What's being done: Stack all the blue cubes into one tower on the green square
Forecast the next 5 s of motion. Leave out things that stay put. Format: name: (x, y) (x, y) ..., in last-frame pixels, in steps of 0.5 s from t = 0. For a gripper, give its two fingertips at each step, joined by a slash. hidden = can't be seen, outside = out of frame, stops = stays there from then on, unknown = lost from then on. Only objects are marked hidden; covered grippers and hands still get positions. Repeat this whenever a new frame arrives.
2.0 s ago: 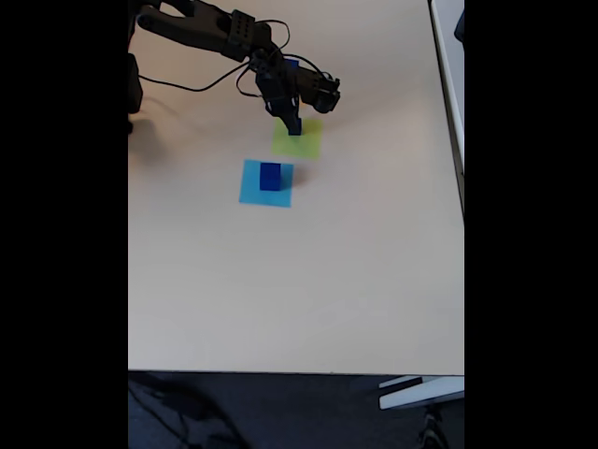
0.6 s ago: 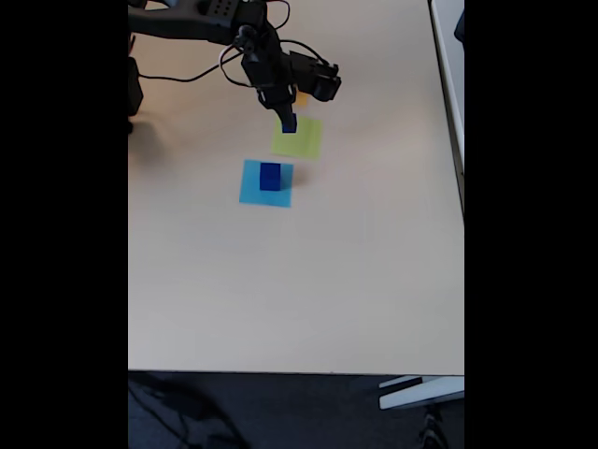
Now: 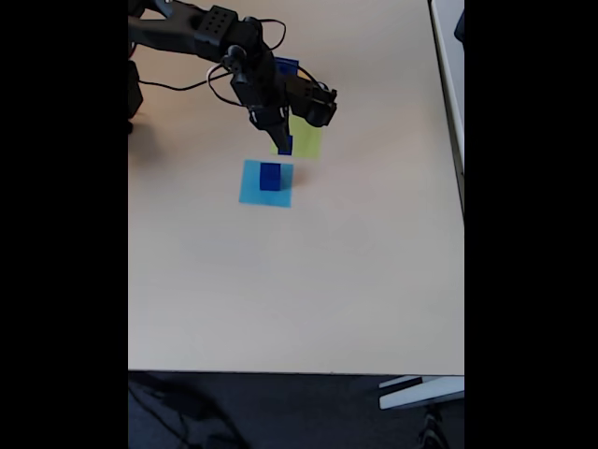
small blue cube: (285, 145) (278, 157) (275, 162) (271, 166) stops
gripper: (290, 137)/(289, 144) (283, 150)/(282, 157) (277, 157)/(276, 164) (276, 158)/(274, 166) (275, 159)/(274, 166) (277, 160)/(276, 167) (276, 159)/(275, 167) (277, 159)/(276, 167) stops

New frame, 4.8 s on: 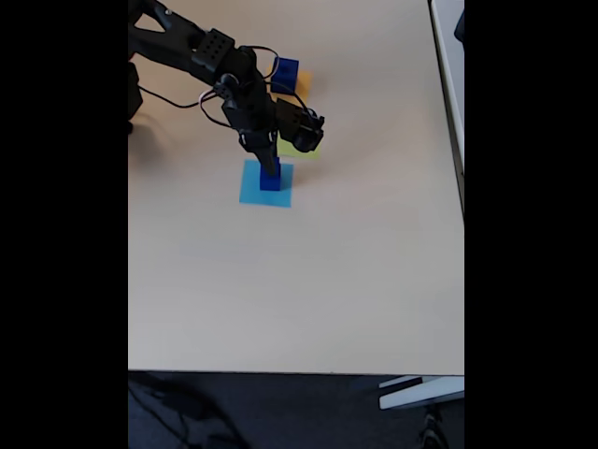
gripper: (277, 158)/(275, 171) (277, 158)/(276, 171) (277, 158)/(275, 172) (277, 159)/(276, 172) (278, 159)/(277, 172) (278, 160)/(277, 173) (278, 160)/(277, 173) (276, 162)/(276, 175) (278, 162)/(277, 175) (330, 116)/(331, 126) (325, 58)/(323, 70)

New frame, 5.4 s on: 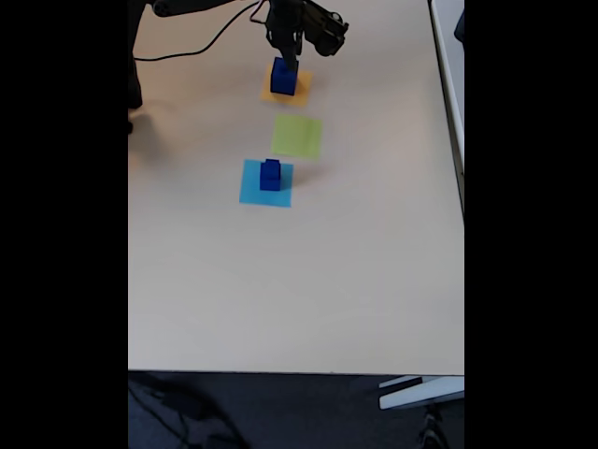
gripper: (301, 58)/(297, 69) (298, 53)/(294, 64) (294, 54)/(291, 65) (289, 59)/(285, 70) (287, 61)/(284, 71) (288, 63)/(285, 72) (289, 63)/(287, 68) (289, 63)/(288, 65) (294, 71)/(293, 73) (308, 82)/(307, 84) (298, 124)/(298, 127)

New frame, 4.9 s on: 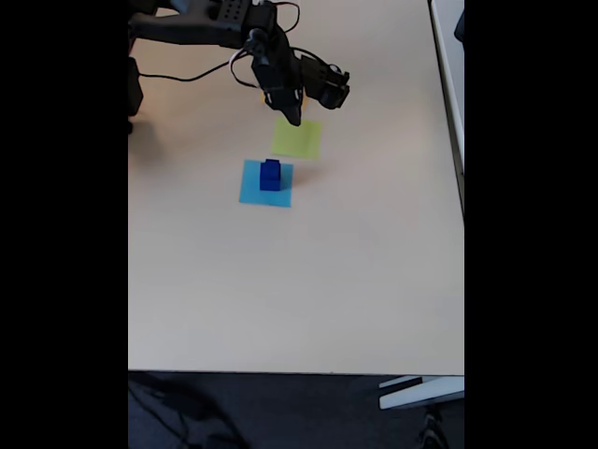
gripper: (301, 117)/(301, 120) (291, 143)/(291, 145) (281, 149)/(281, 152) (277, 158)/(277, 160) (277, 159)/(277, 161) (277, 160)/(277, 163) (277, 161)/(276, 164) (279, 161)/(278, 170) (344, 97)/(347, 106) (329, 51)/(327, 73) (311, 52)/(303, 86)

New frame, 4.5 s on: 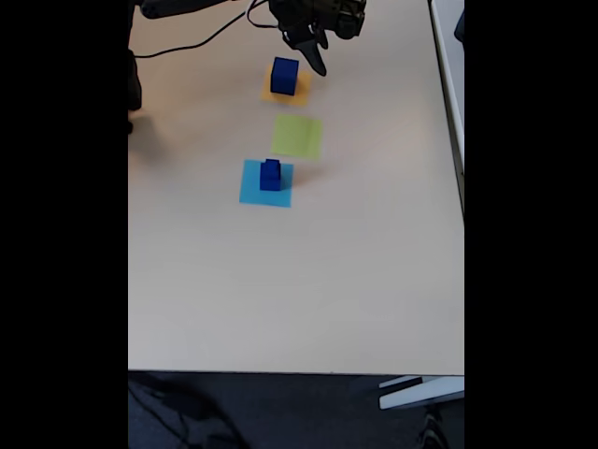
large blue cube: (285, 77) (285, 77) (285, 77) (285, 76) (285, 75) (286, 74) (290, 81) (296, 97) (298, 118) (300, 121) (302, 124)
gripper: (329, 51)/(327, 73) (311, 52)/(303, 86) (306, 51)/(297, 90) (300, 57)/(292, 93) (295, 62)/(291, 94) (295, 66)/(293, 84) (293, 73)/(292, 90) (304, 90)/(304, 108) (305, 111)/(305, 129) (308, 113)/(307, 131) (311, 116)/(309, 134)

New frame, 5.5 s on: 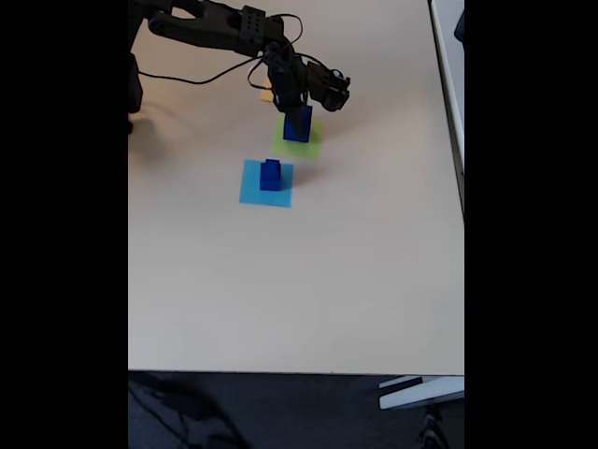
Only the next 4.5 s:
gripper: (306, 115)/(304, 133) (308, 116)/(306, 134) (309, 117)/(307, 137) (311, 119)/(309, 144) (323, 109)/(329, 137) (334, 99)/(341, 126) (305, 122)/(305, 148) (291, 137)/(290, 163) (280, 146)/(278, 171) (277, 148)/(274, 170)

